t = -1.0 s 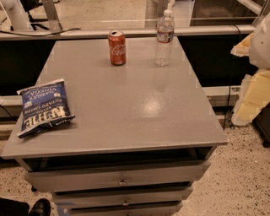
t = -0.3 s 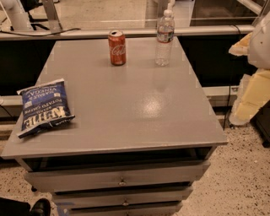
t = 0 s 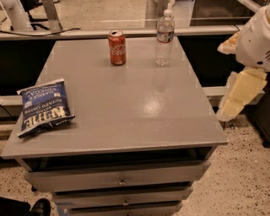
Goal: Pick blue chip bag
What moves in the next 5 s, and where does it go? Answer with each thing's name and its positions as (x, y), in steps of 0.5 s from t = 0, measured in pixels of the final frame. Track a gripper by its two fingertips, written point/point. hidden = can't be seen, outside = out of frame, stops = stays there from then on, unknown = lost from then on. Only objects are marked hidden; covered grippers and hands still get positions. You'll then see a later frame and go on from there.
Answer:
blue chip bag: (45, 108) (45, 108) (45, 108) (45, 108) (45, 108) (45, 108) (45, 108) (45, 108) (45, 108) (45, 106) (46, 102)
robot gripper with yellow fingers: (221, 118)/(219, 49) (195, 116)/(198, 52) (169, 114)/(178, 54) (143, 112)/(159, 56) (118, 110)/(140, 57) (89, 121)/(113, 66) (59, 133)/(85, 75) (38, 140)/(65, 82) (36, 139)/(60, 83) (40, 130)/(57, 91) (43, 119)/(53, 97)

